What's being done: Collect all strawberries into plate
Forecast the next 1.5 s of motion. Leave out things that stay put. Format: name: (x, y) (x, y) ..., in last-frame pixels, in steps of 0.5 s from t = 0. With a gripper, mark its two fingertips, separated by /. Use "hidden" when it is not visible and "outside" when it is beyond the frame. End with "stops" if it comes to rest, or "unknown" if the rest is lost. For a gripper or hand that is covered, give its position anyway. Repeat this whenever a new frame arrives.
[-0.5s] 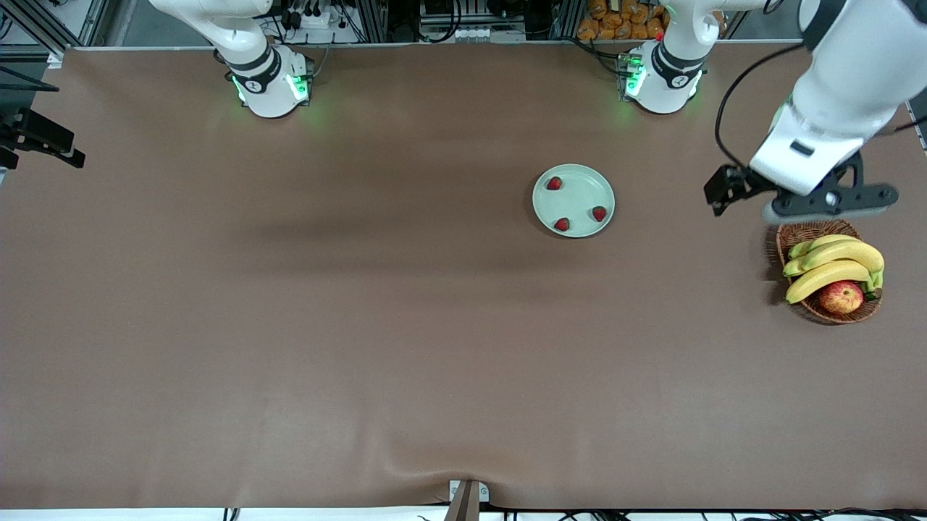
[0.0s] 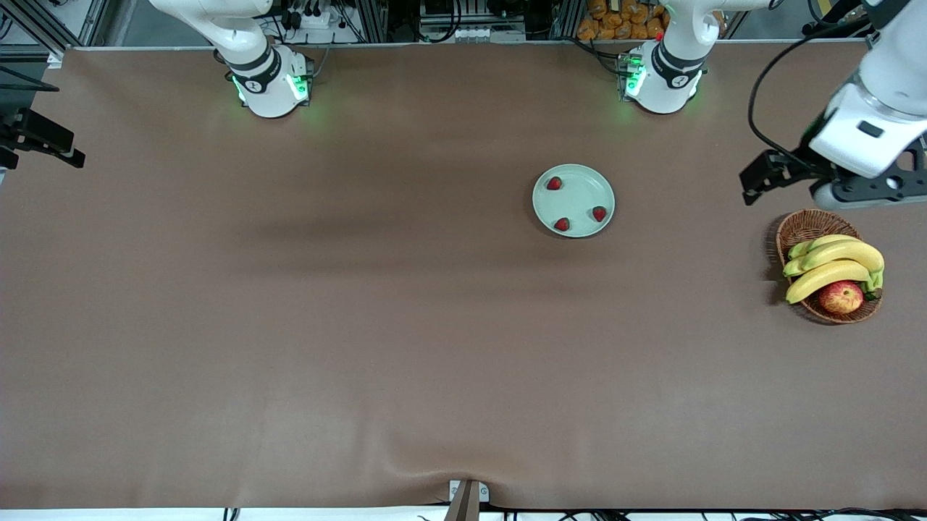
robot's left gripper: (747, 201)/(809, 195) (823, 209)/(887, 204) (811, 208)/(875, 204) (811, 208)/(875, 204)

